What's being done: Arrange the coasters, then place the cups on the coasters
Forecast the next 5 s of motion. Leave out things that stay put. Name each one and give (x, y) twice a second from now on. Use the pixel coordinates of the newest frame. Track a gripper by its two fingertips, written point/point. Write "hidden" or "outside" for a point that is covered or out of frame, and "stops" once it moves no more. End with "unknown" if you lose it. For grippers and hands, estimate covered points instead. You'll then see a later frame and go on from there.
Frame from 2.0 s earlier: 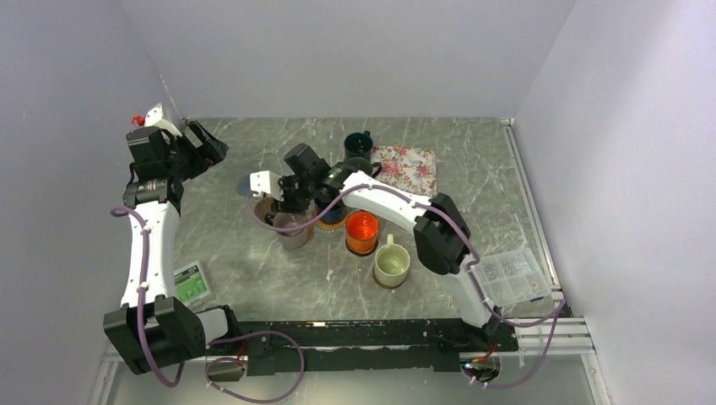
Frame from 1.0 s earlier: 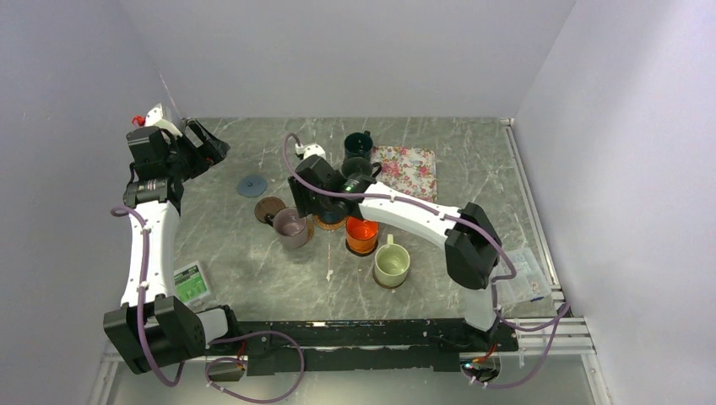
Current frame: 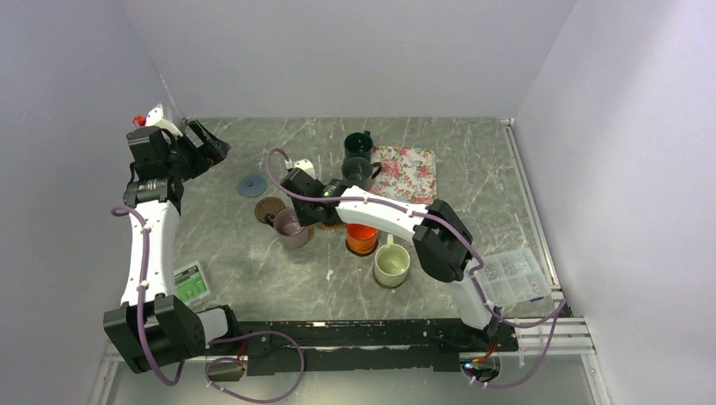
robot's left gripper: (202, 160)/(227, 145) (202, 160)/(227, 145) (203, 160)/(228, 145) (203, 159)/(228, 144) (203, 159)/(228, 144) (203, 159)/(228, 144) (203, 159)/(228, 144) (204, 158)/(229, 144) (217, 157)/(242, 145) (236, 158)/(262, 149) (238, 159)/(265, 150)
robot's right gripper: (303, 219)/(308, 218) (305, 219)/(307, 219) (304, 219)/(306, 218) (304, 216)/(306, 215) (304, 212)/(306, 212) (302, 212)/(304, 212) (302, 213)/(303, 212) (290, 213)/(301, 205) (315, 178)/(334, 169) (372, 167)/(392, 164) (365, 169)/(382, 167)

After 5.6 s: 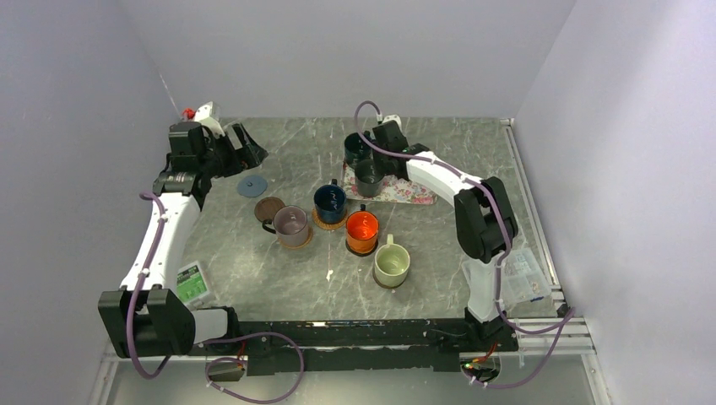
robot's right gripper: (382, 168)/(395, 166) (375, 161)/(392, 158) (357, 165)/(370, 163) (359, 168)/(360, 168) (366, 184)/(367, 184) (367, 173)/(384, 164) (388, 171)/(407, 169) (393, 176)/(400, 175) (396, 170)/(398, 170) (388, 167)/(392, 165) (390, 168)/(391, 168)

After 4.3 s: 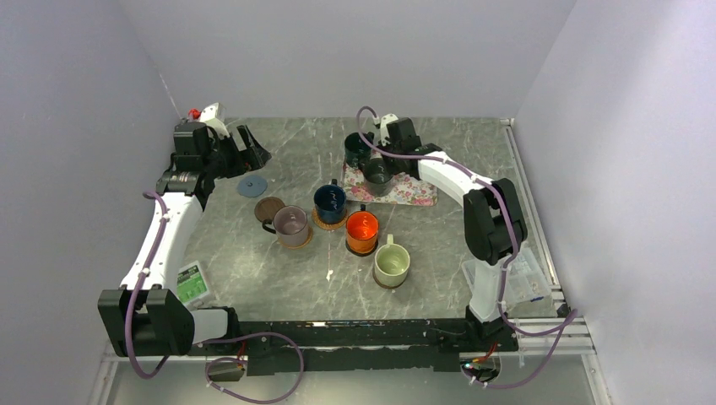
dark grey mug: (378, 177) (377, 178) (376, 167) (342, 152) (299, 164) (285, 180) (274, 194) (272, 195) (270, 197) stops
robot's left gripper: (243, 162)/(269, 154) (243, 162)/(269, 154) (242, 162)/(269, 154) (236, 161)/(263, 152) (225, 157)/(253, 147) stops
robot's right gripper: (390, 166)/(391, 166) (388, 169)/(393, 167) (396, 167)/(397, 166) (362, 138)/(363, 138) (315, 154)/(316, 154) (298, 163)/(298, 163) (287, 180)/(287, 180) (283, 184)/(284, 184) (281, 187)/(282, 187) stops

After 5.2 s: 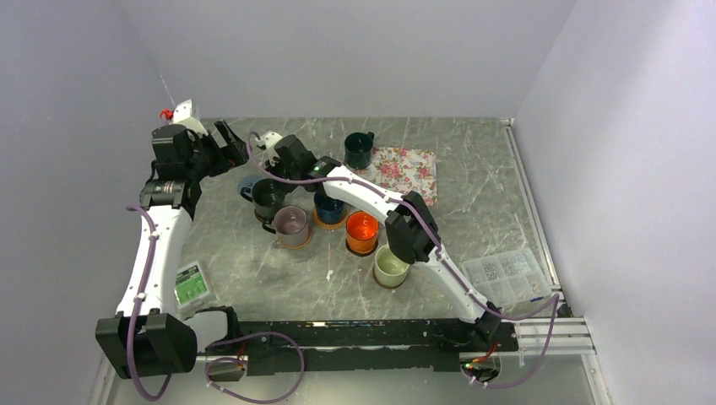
dark green mug: (358, 150) (358, 150) (358, 150) (358, 150) (358, 150) (358, 150) (358, 150) (359, 153) (362, 157) (361, 161) (360, 164)
robot's left gripper: (221, 157)/(249, 146) (222, 157)/(249, 146) (222, 157)/(249, 146) (236, 158)/(264, 149) (301, 157)/(325, 159) (345, 135)/(361, 144) (350, 133)/(363, 144) (354, 135)/(365, 144) (363, 144)/(367, 147) (361, 152)/(364, 154) (346, 154)/(356, 157)
robot's right gripper: (277, 185)/(277, 185) (270, 185)/(278, 178) (268, 190)/(284, 176) (304, 160)/(325, 145) (402, 167)/(426, 166) (422, 185)/(443, 182) (414, 192)/(433, 187) stops

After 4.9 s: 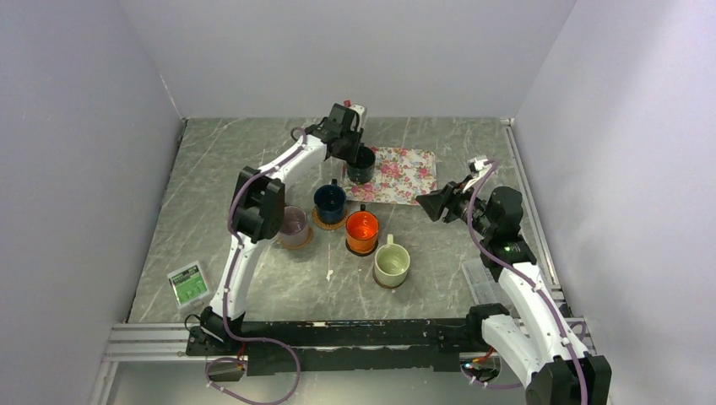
dark green mug: (360, 164) (360, 164) (360, 164) (361, 162) (356, 147) (300, 137) (255, 143) (251, 154) (251, 163) (252, 171) (251, 173)
robot's left gripper: (346, 155)/(355, 158) (351, 148)/(362, 154) (351, 149)/(361, 155) (356, 154)/(357, 155) (346, 140)/(347, 140) (285, 133)/(287, 133) (236, 143)/(237, 143) (233, 162)/(234, 161) (235, 169)/(236, 169) (237, 175)/(238, 175) (236, 176)/(237, 175)

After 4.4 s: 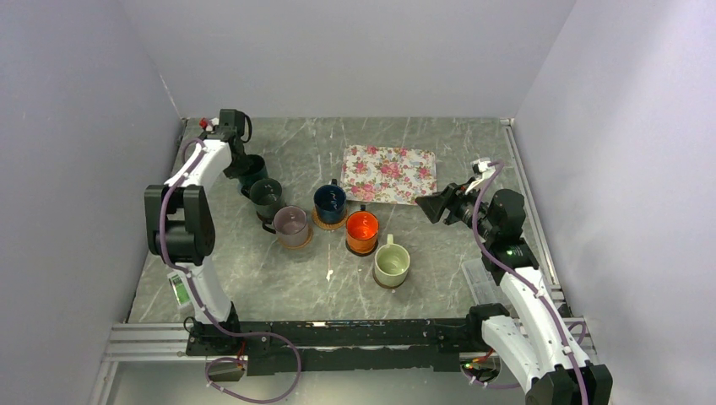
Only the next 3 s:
robot's left gripper: (237, 175)/(238, 174) (236, 176)/(237, 175) (236, 177)/(237, 177) (236, 176)/(238, 176) (231, 179)/(243, 172) (215, 170)/(241, 155) (204, 152)/(239, 143)
robot's right gripper: (417, 198)/(433, 194) (417, 198)/(433, 194) (418, 199)/(433, 195) (417, 199)/(434, 194) (417, 198)/(435, 194) (419, 200)/(444, 197) (450, 191)/(482, 196)

